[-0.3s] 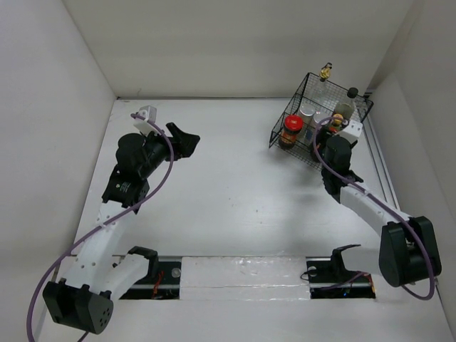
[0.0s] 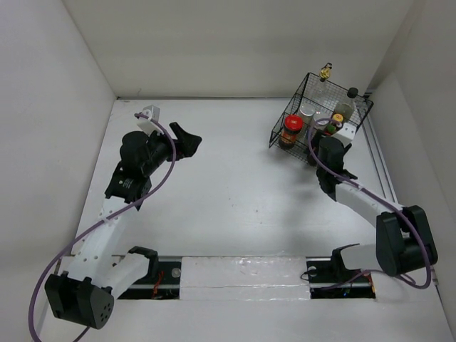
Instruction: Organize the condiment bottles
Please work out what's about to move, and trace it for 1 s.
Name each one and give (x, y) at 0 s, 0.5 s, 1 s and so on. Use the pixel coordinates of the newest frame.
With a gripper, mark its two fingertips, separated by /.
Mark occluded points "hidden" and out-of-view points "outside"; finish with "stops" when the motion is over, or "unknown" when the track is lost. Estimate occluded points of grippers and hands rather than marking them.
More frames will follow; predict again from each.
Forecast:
robot's right gripper: (313, 141)/(329, 149) (313, 125)/(336, 137) (283, 129)/(305, 132)

